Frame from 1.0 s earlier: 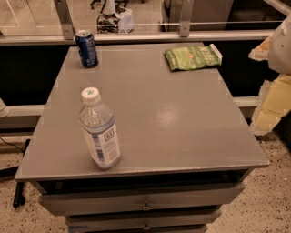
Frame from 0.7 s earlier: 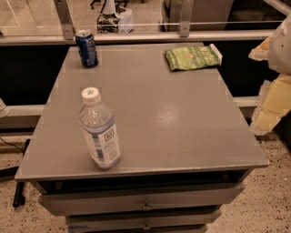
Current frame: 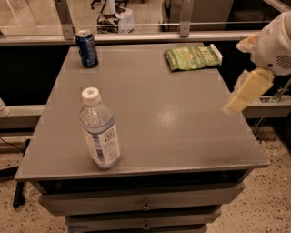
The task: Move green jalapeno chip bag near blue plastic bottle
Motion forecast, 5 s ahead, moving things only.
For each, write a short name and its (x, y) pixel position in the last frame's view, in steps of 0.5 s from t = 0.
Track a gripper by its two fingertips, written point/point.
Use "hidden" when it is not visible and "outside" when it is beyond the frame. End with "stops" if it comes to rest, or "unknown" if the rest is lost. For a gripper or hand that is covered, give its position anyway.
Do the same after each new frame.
green jalapeno chip bag: (193, 58) (193, 58) (193, 58) (193, 58) (192, 58) (189, 58) (186, 59) (185, 60) (185, 61) (176, 75) (162, 98)
robot gripper with yellow fingers: (225, 111)/(237, 46) (201, 84)/(225, 34) (187, 73)/(216, 35) (180, 70)/(211, 40) (180, 71)/(208, 45) (183, 68)/(202, 48) (186, 65)/(196, 51) (189, 59)/(195, 51) (191, 54)/(193, 51) (185, 63)/(187, 60) (175, 85)/(177, 80)

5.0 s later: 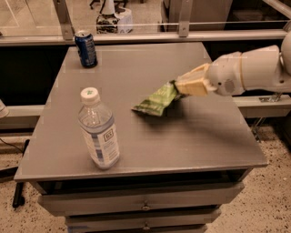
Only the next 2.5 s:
green jalapeno chip bag: (162, 98) (148, 115) (141, 127) (139, 130) (142, 131) (145, 132)
clear plastic bottle with blue label: (100, 131) (99, 131) (96, 131) (93, 133) stops
robot gripper with yellow fingers: (175, 85)/(177, 80) (161, 109)/(164, 103) (151, 123)/(154, 116) (149, 128)/(152, 121) (158, 136)/(162, 107) (167, 143)/(173, 92)

